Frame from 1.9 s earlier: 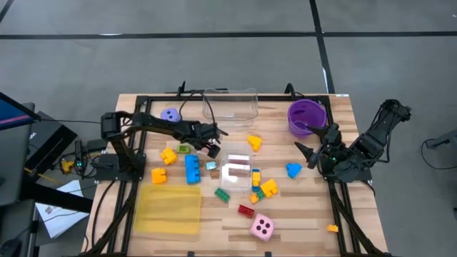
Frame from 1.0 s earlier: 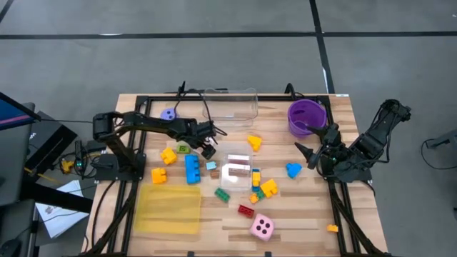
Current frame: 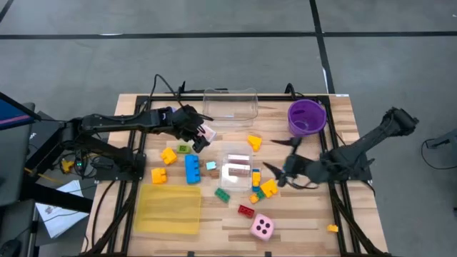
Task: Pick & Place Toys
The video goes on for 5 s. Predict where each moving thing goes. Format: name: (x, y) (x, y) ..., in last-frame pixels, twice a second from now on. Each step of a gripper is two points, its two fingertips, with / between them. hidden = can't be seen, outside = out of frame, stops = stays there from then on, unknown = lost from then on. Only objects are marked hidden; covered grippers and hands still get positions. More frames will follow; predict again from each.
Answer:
pale pink rectangular block: (207, 133) (210, 139) (213, 145) (216, 150) (218, 153) (218, 153) (219, 153) (221, 152) (230, 153) (232, 158) (233, 163)
robot's left gripper: (202, 135)/(209, 144) (206, 140)/(213, 148) (209, 147)/(215, 155) (213, 151)/(217, 158) (215, 153)/(219, 160) (215, 153)/(219, 160) (216, 153)/(219, 160) (216, 149)/(219, 157) (205, 138)/(207, 148) (207, 131)/(207, 145) (203, 133)/(202, 145)
robot's right gripper: (262, 162)/(270, 141) (235, 163)/(236, 142) (223, 166)/(220, 146) (222, 169)/(217, 149) (221, 166)/(216, 148) (219, 163)/(216, 149) (219, 159)/(217, 153) (219, 154)/(219, 151) (230, 156)/(229, 152) (237, 163)/(237, 160) (235, 172)/(235, 169)

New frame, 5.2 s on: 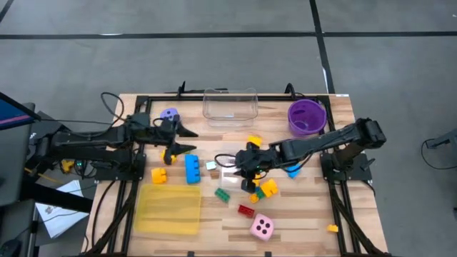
pale pink rectangular block: (233, 166) (231, 172) (232, 177) (235, 178) (237, 178) stops
robot's right gripper: (234, 173)/(235, 170) (232, 177)/(233, 175) (235, 181)/(236, 177) (236, 181)/(236, 178) (237, 181)/(238, 178) (239, 180)/(239, 177) (239, 180)/(239, 176) (237, 180)/(238, 176) (237, 177)/(238, 173) (246, 160)/(248, 155) (263, 150)/(266, 145)

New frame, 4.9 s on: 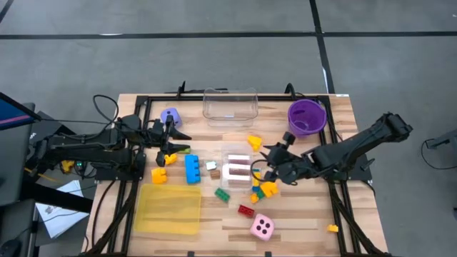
robot's left gripper: (192, 138)/(191, 146) (193, 136)/(193, 143) (199, 127)/(201, 137) (197, 130)/(200, 145) (187, 132)/(189, 145) (185, 137)/(187, 149) (185, 139)/(187, 151) (182, 141)/(185, 153) (179, 145)/(181, 156) (181, 145)/(183, 154) (181, 147)/(182, 153)
robot's right gripper: (260, 151)/(263, 147) (266, 151)/(269, 146) (270, 152)/(271, 147) (267, 155)/(269, 145) (267, 156)/(269, 145) stops

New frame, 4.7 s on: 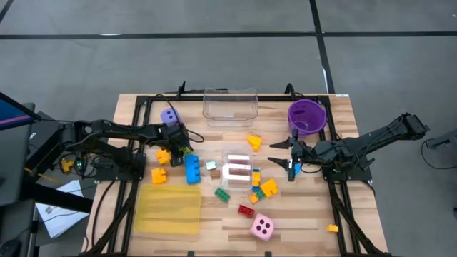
lime green brick: (184, 150) (187, 152) (189, 153) (189, 165) (187, 182) (185, 200) (186, 198) (188, 195) (190, 195) stops
robot's left gripper: (182, 147)/(183, 153) (183, 146)/(184, 151) (189, 146)/(189, 151) (186, 171)/(186, 176) (180, 194)/(179, 200) (184, 199)/(184, 205) (188, 198)/(187, 205) stops

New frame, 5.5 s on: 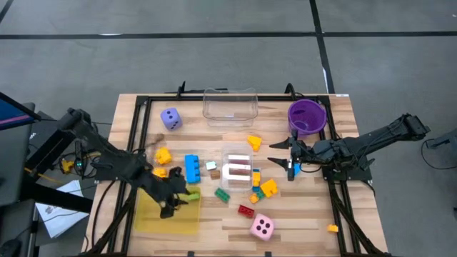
robot's left gripper: (190, 194)/(189, 203) (186, 151)/(187, 160) (174, 120)/(181, 131) (149, 60)/(170, 75) (141, 40)/(160, 52) (166, 77)/(176, 92) (170, 102)/(175, 117) (165, 108)/(172, 121) (166, 109)/(173, 122) (168, 109)/(173, 123) (168, 116)/(171, 130)

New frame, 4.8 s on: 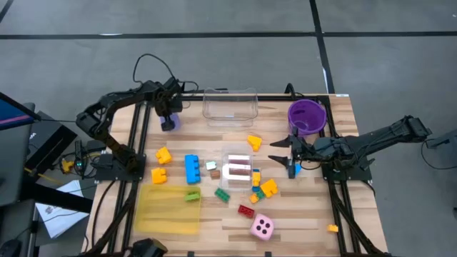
purple die: (170, 121) (171, 123) (174, 123) (179, 116) (201, 108) (227, 98) (243, 94) (243, 98) (243, 102) stops
robot's left gripper: (167, 114)/(170, 128) (169, 116)/(171, 130) (172, 117)/(173, 131) (176, 108)/(178, 124) (199, 99)/(201, 117) (229, 89)/(230, 107) (240, 88)/(241, 104) (240, 95)/(240, 110) stops

